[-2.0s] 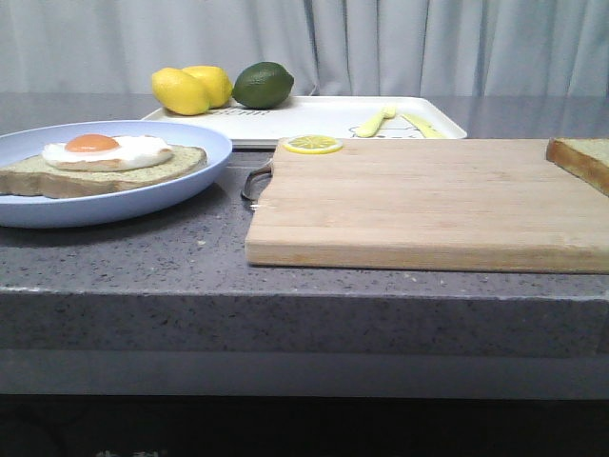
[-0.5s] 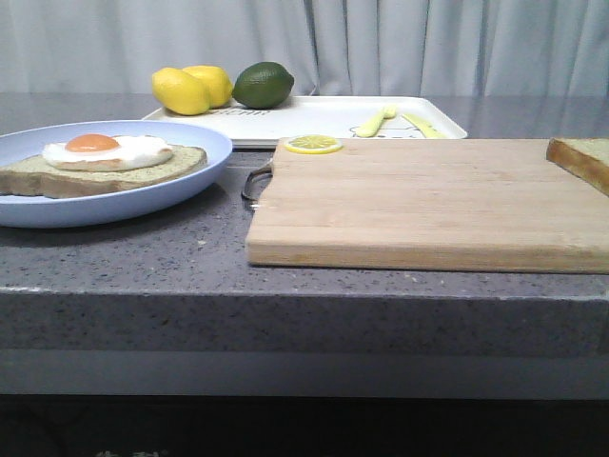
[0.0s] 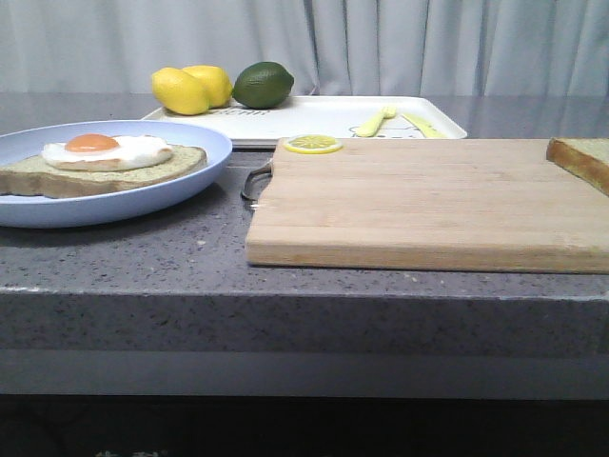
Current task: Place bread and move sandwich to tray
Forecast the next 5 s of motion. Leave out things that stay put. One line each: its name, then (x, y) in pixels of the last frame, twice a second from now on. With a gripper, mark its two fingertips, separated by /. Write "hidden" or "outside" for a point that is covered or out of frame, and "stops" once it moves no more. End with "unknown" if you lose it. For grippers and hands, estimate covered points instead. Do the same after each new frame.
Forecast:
plain bread slice: (584, 160) (584, 160) (584, 160) (584, 160) (584, 160) (584, 160) (584, 160) (583, 160) (582, 158) (574, 130) (502, 52)

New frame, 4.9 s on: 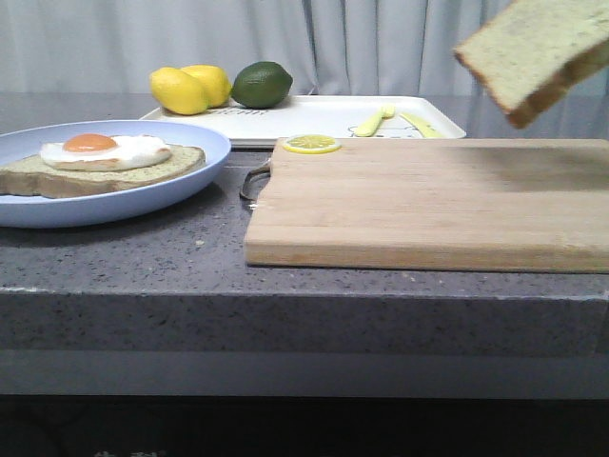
plain bread slice: (542, 52) (333, 49) (162, 52) (74, 65) (81, 88) (89, 110) (95, 129) stops
right gripper: outside outside (223, 3)/(239, 17) (121, 10)/(136, 31) outside outside outside outside outside outside outside

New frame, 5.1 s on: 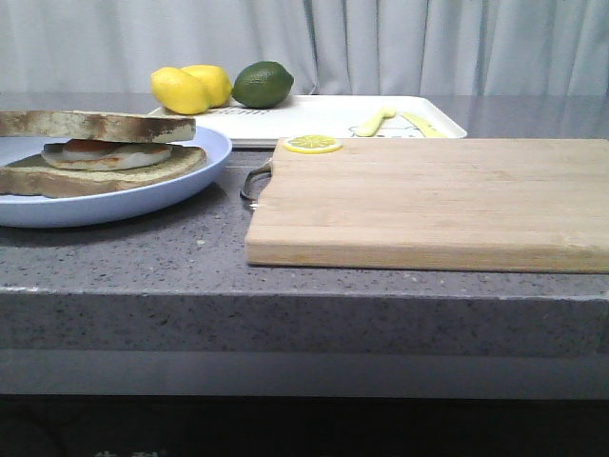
plain bread slice: (95, 129) (95, 129) (95, 129) (96, 126) (116, 63) (196, 9) (233, 25) (237, 67) (238, 79) stops
light blue plate: (99, 175) (99, 175) (99, 175) (101, 174) (120, 111) (194, 50) (236, 63) (237, 102) (237, 113) stops
bread slice with fried egg: (100, 168) (100, 168) (100, 168) (101, 167) (129, 106) (207, 49) (246, 57) (246, 96) (245, 105) stops
left gripper: outside outside outside outside (32, 74)/(21, 89) (104, 39)/(91, 52) (152, 64)/(140, 73) (159, 97)/(145, 106) (160, 101)/(139, 112) outside outside

